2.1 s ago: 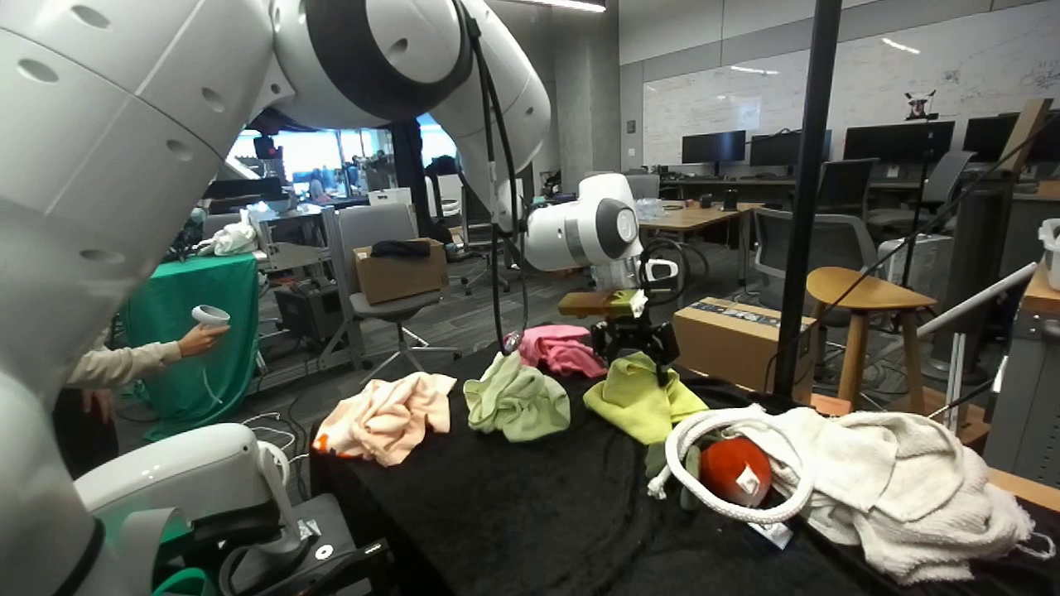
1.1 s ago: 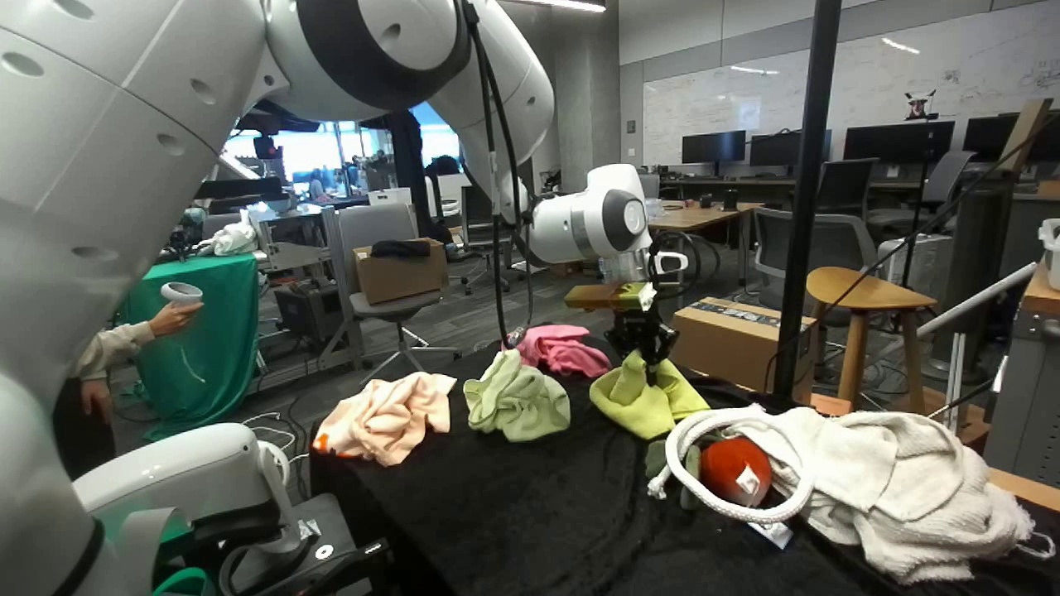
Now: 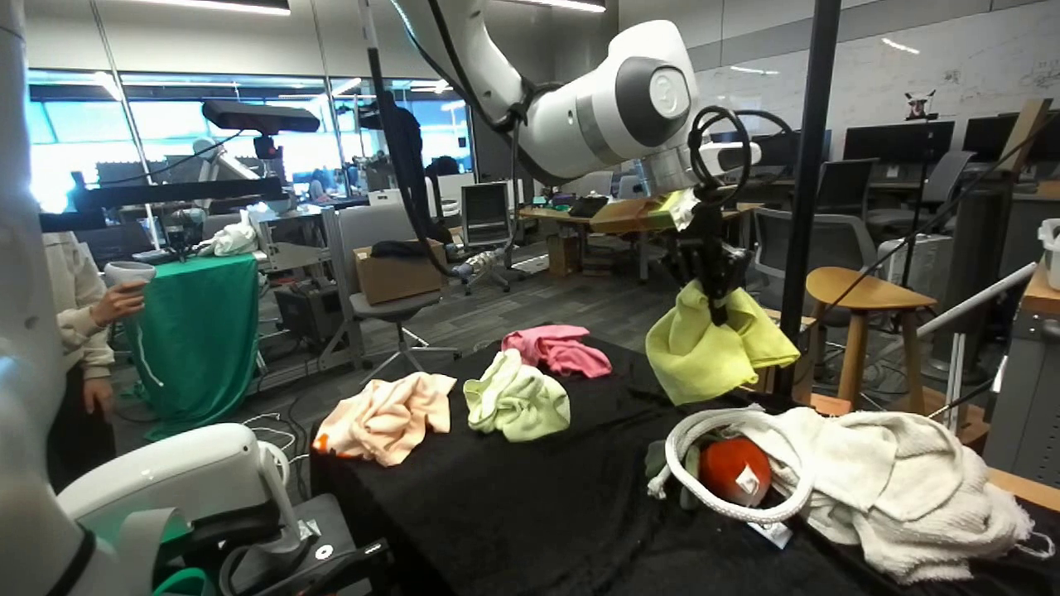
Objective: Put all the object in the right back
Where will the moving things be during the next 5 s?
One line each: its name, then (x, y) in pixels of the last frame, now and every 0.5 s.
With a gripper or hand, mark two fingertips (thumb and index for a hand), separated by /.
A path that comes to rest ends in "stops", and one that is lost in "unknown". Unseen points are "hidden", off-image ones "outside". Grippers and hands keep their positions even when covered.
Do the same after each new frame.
yellow cloth: (715, 344) (768, 355) (773, 391) (767, 437) stops
hand on the right: (119, 288)/(144, 285) (146, 310)/(172, 310) (150, 309)/(178, 308) (148, 293)/(179, 291) (172, 280)/(204, 281) (195, 290)/(227, 290) (215, 288)/(245, 288) (226, 291)/(252, 290) (230, 288)/(258, 287) (233, 295)/(261, 293) (236, 299)/(263, 298)
gripper: (718, 322)/(715, 322) (775, 336)/(772, 335) (792, 364)/(770, 358) (799, 368)/(745, 354) (698, 345)/(651, 339) (618, 337)/(575, 337) (597, 340)/(554, 341) (587, 335)/(546, 336) (571, 337)/(533, 339) (565, 335)/(528, 336) (563, 346)/(526, 345)

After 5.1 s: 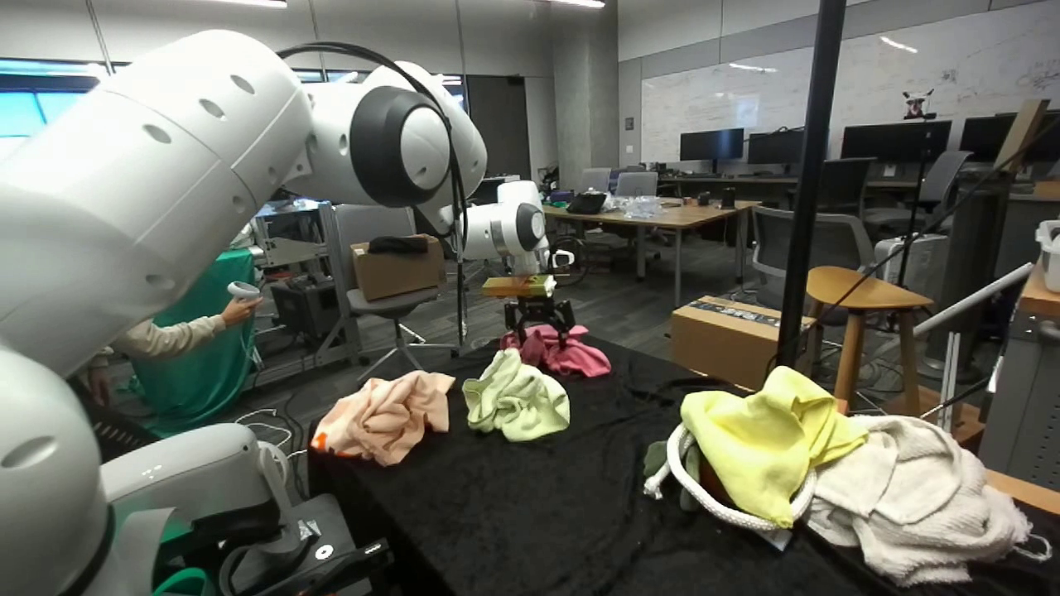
pink cloth: (556, 351) (556, 351) (556, 351) (555, 353) (552, 355) (550, 356) (550, 356) (550, 356) (550, 354) (554, 350) (623, 349)
hand on the right: (237, 300)/(263, 300) (231, 298)/(258, 298) (227, 299)/(253, 300) (222, 298)/(249, 301) (222, 298)/(250, 301) (221, 302)/(249, 306) (215, 300)/(242, 303) (213, 294)/(238, 297) (209, 278)/(232, 281) (184, 261)/(209, 260) (150, 261)/(178, 260)
hand on the left: (93, 396)/(109, 407) (93, 394)/(112, 405) (95, 392)/(113, 402) (101, 392)/(119, 401) (104, 392)/(123, 401) (105, 393)/(123, 402) (108, 394)/(126, 402) (113, 398)/(135, 408) (118, 384)/(141, 392) (127, 383)/(150, 389) (133, 382)/(156, 388)
gripper: (563, 347)/(527, 347) (559, 350)/(539, 349) (550, 348)/(549, 348) (549, 360)/(547, 360) (551, 364)/(530, 364) (561, 362)/(523, 362) (563, 363)/(525, 363) (549, 368)/(531, 368) (534, 363)/(534, 363) (555, 328)/(554, 328) (636, 289)/(635, 289)

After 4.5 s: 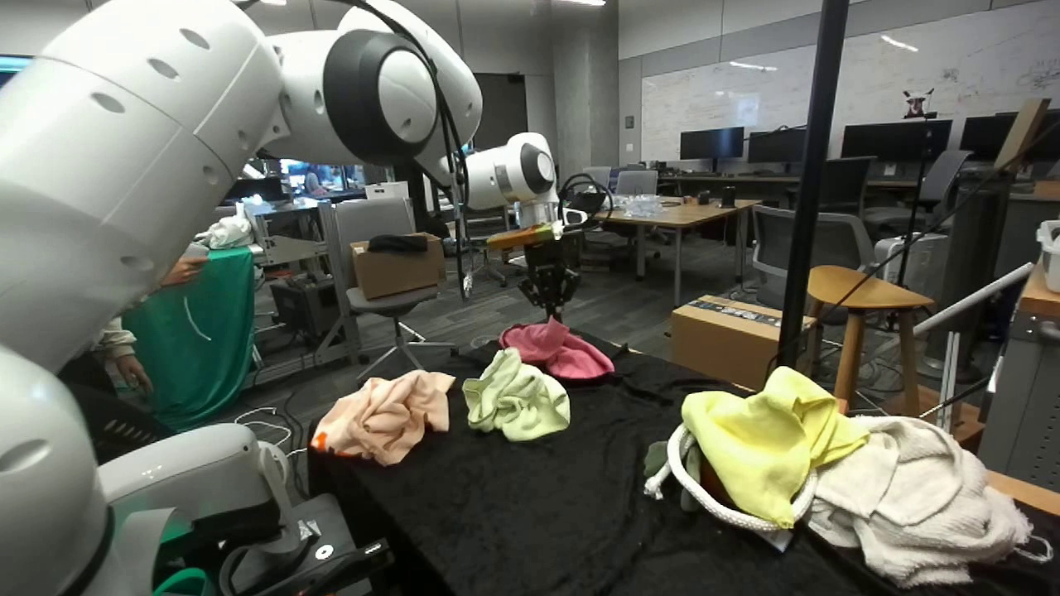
pink cloth: (555, 349) (628, 349) (639, 411) stops
hand on the right: (182, 260)/(207, 258) (148, 261)/(176, 260) (131, 274)/(163, 273) (114, 280)/(149, 280) (102, 278)/(140, 281) (93, 285)/(134, 288) (72, 293)/(114, 297) (62, 296)/(104, 302) (68, 296)/(109, 300) (85, 292)/(128, 297) (94, 294)/(135, 297)
hand on the left: (128, 382)/(151, 389) (134, 382)/(157, 388) (135, 390)/(157, 398) (127, 396)/(150, 404) (126, 394)/(149, 403) (117, 390)/(138, 397) (87, 389)/(107, 394) (66, 386)/(86, 391) (66, 381)/(84, 386) (67, 376)/(85, 381) (70, 371)/(87, 375)
gripper: (559, 325)/(557, 325) (643, 287)/(642, 287) (770, 270)/(768, 271) (841, 301)/(833, 302) (763, 329)/(715, 330) (641, 358)/(589, 353) (564, 407)/(515, 397) (498, 458)/(448, 436) (438, 461)/(397, 431) (406, 445)/(376, 411) (391, 430)/(360, 400)

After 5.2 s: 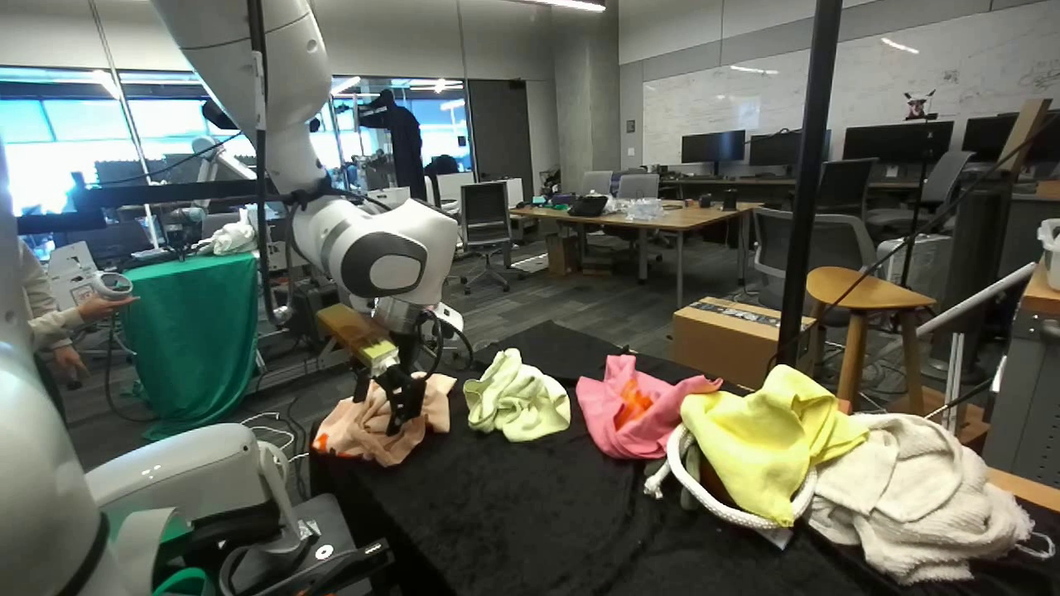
peach cloth: (386, 416) (386, 416) (386, 417) (386, 419) (385, 418) (406, 408) (436, 396) (465, 383) (552, 361) (614, 329) (657, 327)
light green cloth: (517, 399) (517, 399) (517, 399) (517, 399) (517, 399) (518, 399) (519, 400) (520, 401) (545, 397) (527, 397) (521, 399)
hand on the right: (96, 296)/(137, 300) (104, 294)/(144, 295) (111, 297)/(148, 300) (109, 297)/(143, 301) (103, 288)/(137, 291) (94, 284)/(130, 287) (85, 284)/(122, 285) (75, 283)/(115, 283) (83, 286)/(123, 281) (112, 289)/(153, 284) (137, 307)/(179, 303)
hand on the left: (70, 369)/(86, 372) (70, 369)/(86, 372) (70, 369)/(86, 372) (68, 369)/(85, 372) (74, 370)/(92, 375) (81, 373)/(100, 378) (88, 377)/(107, 382) (94, 381)/(114, 385) (84, 391)/(103, 394) (82, 395)/(97, 397) outside
gripper: (392, 432)/(360, 403) (397, 437)/(365, 408) (400, 424)/(369, 396) (402, 427)/(371, 398) (394, 425)/(379, 410) (387, 404)/(384, 401) (398, 383)/(395, 380) (452, 363)/(450, 360) (542, 330)/(540, 326) (606, 291)/(603, 287) (642, 292)/(638, 289)

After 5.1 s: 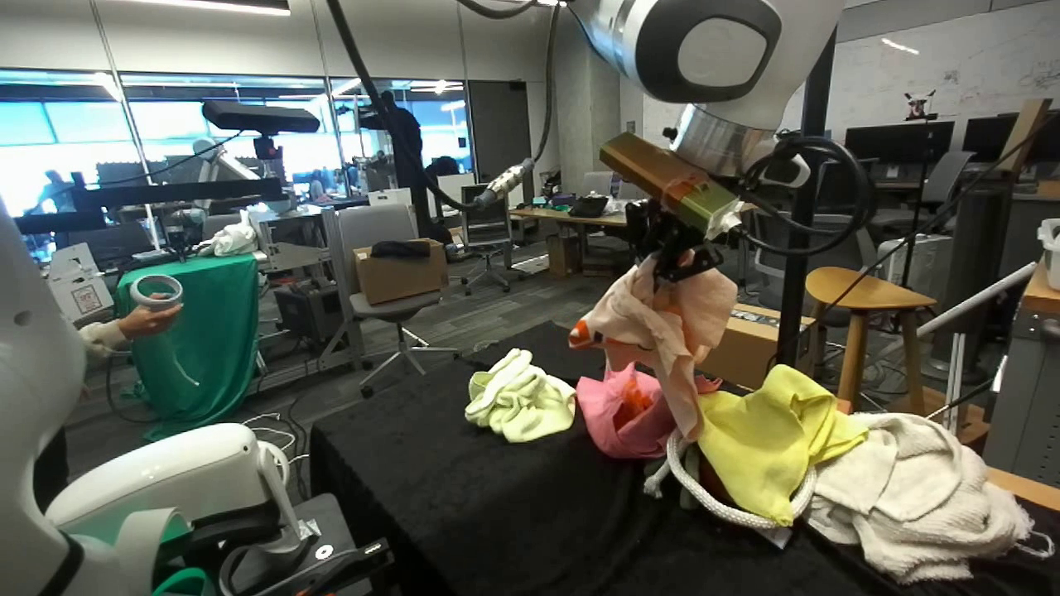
peach cloth: (662, 328) (709, 362) (714, 379) stops
hand on the right: (141, 310)/(182, 306) (142, 328)/(184, 328) (130, 313)/(170, 312) (123, 284)/(159, 279) (123, 288)/(162, 286) (126, 308)/(164, 311) (133, 314)/(171, 317) (141, 306)/(180, 308) (149, 296)/(188, 296) stops
hand on the left: outside outside outside (83, 392)/(96, 393) (74, 388)/(87, 390) outside outside outside (53, 384)/(65, 389) outside outside
gripper: (648, 294)/(644, 291) (699, 336)/(695, 333) (743, 378)/(708, 357) (771, 352)/(708, 326) (691, 328)/(638, 308) (576, 374)/(536, 354) (532, 425)/(495, 402) (518, 430)/(481, 407) (521, 405)/(483, 386) (521, 389)/(481, 373) (531, 393)/(489, 381)

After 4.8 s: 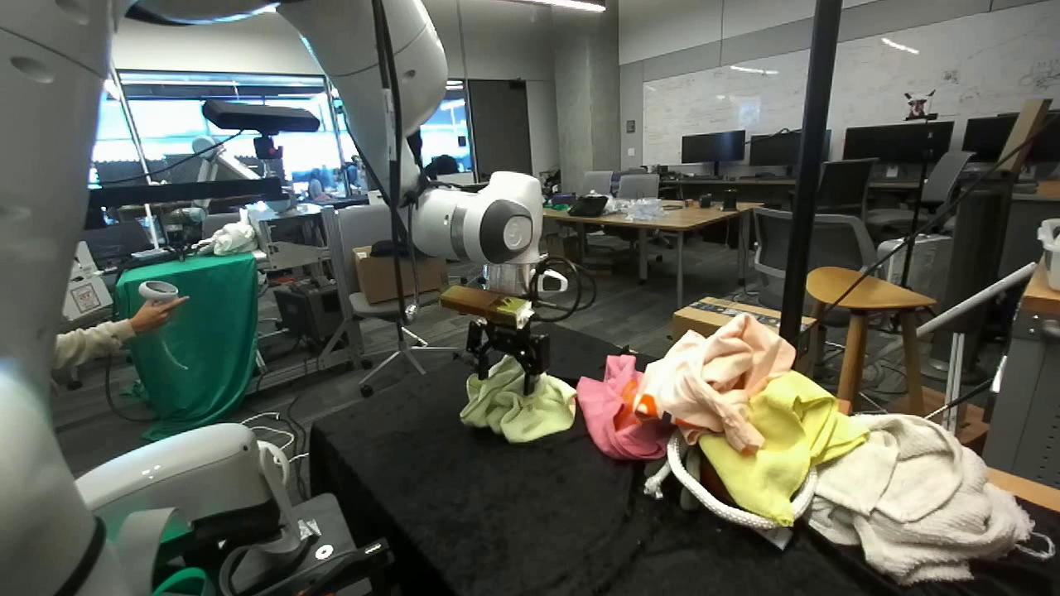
light green cloth: (518, 401) (520, 399) (520, 401) (519, 402) (520, 403) (530, 393) (555, 361) (609, 331) (628, 364) (629, 390) (629, 402)
hand on the right: (151, 303)/(187, 300) (144, 300)/(179, 293) (141, 298)/(174, 292) (137, 296)/(169, 291) (133, 294)/(163, 289) (124, 278)/(155, 273) (139, 265)/(169, 260) (161, 286)/(192, 284) (170, 317)/(201, 317) (165, 318)/(199, 316) (155, 303)/(192, 300)
gripper: (528, 392)/(486, 379) (534, 385)/(493, 374) (532, 391)/(491, 379) (524, 399)/(497, 391) (512, 395)/(511, 394) (521, 382)/(520, 381) (543, 347)/(541, 346) (604, 310)/(603, 310) (630, 349)/(629, 349) (627, 391)/(626, 391) (640, 390)/(630, 388)

